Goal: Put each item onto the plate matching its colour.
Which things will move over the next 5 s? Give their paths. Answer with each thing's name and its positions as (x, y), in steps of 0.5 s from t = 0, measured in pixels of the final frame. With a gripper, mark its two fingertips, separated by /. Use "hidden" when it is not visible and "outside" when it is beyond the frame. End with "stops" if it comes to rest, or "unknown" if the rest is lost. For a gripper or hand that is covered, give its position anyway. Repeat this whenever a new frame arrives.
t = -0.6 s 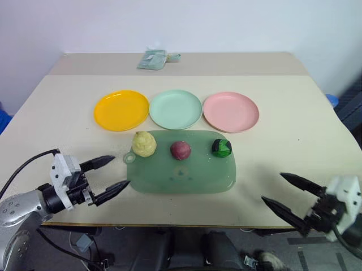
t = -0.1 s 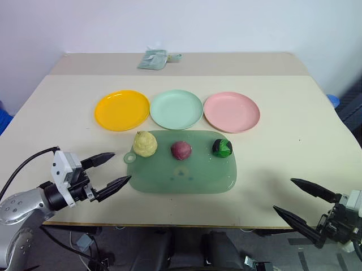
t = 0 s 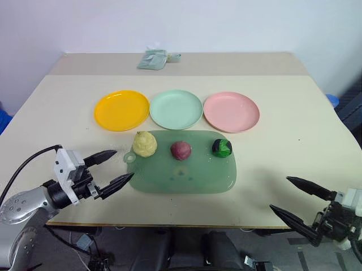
pale yellow cabbage: (145, 144) (145, 142) (145, 141) (145, 140) (133, 120) (120, 102) (119, 105) (116, 106) stops
purple-red round onion: (181, 150) (182, 150) (183, 150) (183, 150) (183, 150) (182, 150) (179, 150) (176, 150) (174, 150) (175, 150) (182, 140)
left gripper: (118, 151)/(135, 173) (124, 142)/(143, 157) (129, 133)/(151, 142) (134, 135)/(152, 141) (124, 118)/(139, 121) (111, 101)/(128, 101) (114, 113)/(131, 117) (123, 135)/(135, 148) (128, 154)/(136, 176) (122, 160)/(127, 185) (122, 159)/(130, 183)
right gripper: (269, 205)/(286, 177) (241, 183)/(255, 155) (213, 160)/(223, 134) (207, 154)/(217, 128) (205, 147)/(217, 121) (203, 139)/(217, 115) (198, 139)/(211, 115) (186, 144)/(198, 121) (175, 150)/(186, 127) (169, 156)/(180, 135) (173, 145)/(185, 132)

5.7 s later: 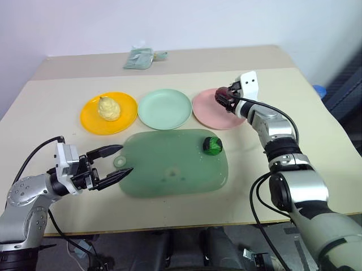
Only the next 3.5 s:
purple-red round onion: (224, 95) (223, 102) (225, 104) stops
dark green round vegetable: (213, 146) (212, 146) (214, 146) (204, 133) (192, 117) (182, 106) (182, 112) (182, 114)
left gripper: (123, 146)/(134, 168) (125, 140)/(136, 161) (139, 137)/(150, 157) (133, 135)/(147, 151) (122, 132)/(139, 145) (108, 126)/(129, 135) (107, 124)/(129, 130) (119, 133)/(138, 144)
right gripper: (215, 97)/(229, 88) (212, 97)/(228, 90) (212, 126)/(225, 112) (199, 124)/(212, 112) (182, 113)/(196, 104) (169, 105)/(183, 98) (178, 108)/(193, 96) (215, 137)/(234, 121)

